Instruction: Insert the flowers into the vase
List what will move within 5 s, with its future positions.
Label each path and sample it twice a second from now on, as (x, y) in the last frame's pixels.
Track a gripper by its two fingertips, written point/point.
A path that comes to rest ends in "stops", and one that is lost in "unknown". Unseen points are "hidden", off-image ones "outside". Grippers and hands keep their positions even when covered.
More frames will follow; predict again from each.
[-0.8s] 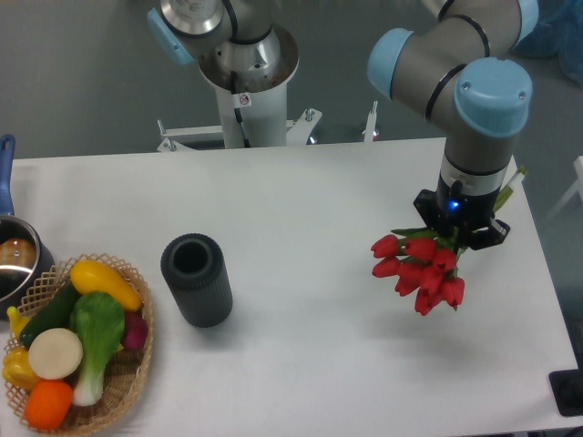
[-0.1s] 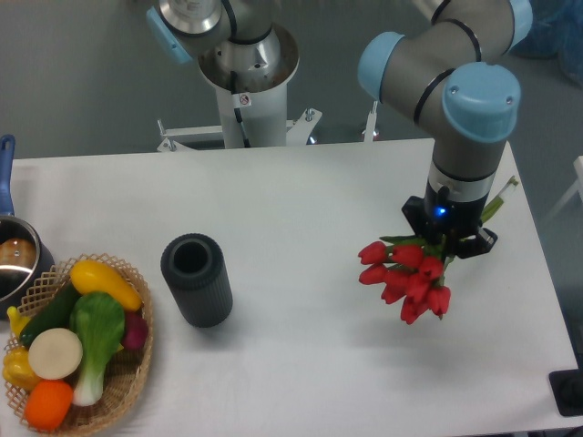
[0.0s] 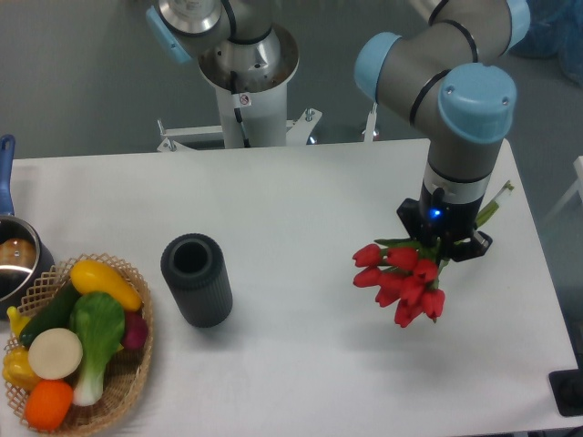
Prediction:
red tulip bouquet: (416, 268) (380, 298) (337, 316) (299, 316) (274, 285) (252, 232) (218, 195) (183, 171) (179, 179) (180, 191) (181, 205)
gripper: (432, 263)/(432, 263) (398, 289)/(398, 289) (369, 315)/(369, 315) (324, 319)/(321, 317) (299, 299)/(292, 293) (273, 250)/(265, 243) (231, 211)/(223, 203) (201, 201)/(194, 192) (192, 206)/(184, 196) (194, 216)/(186, 207) (193, 222)/(186, 213)

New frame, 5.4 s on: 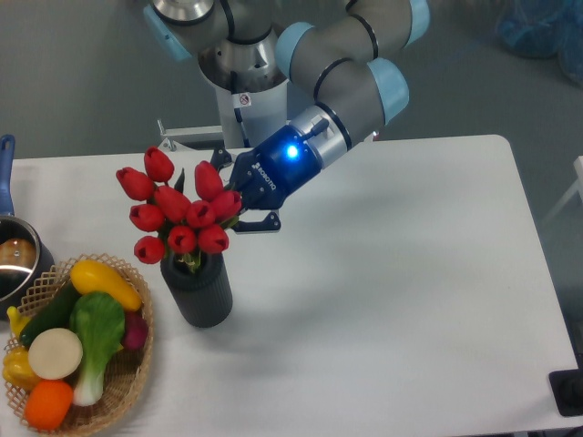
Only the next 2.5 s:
red tulip bouquet: (183, 218) (185, 234) (183, 239) (180, 244) (178, 251) (177, 251)
gripper: (194, 238)/(187, 229) (201, 253)/(194, 244) (199, 253)/(192, 244) (196, 256)/(182, 238) (209, 263)/(186, 234) (267, 264)/(225, 222)

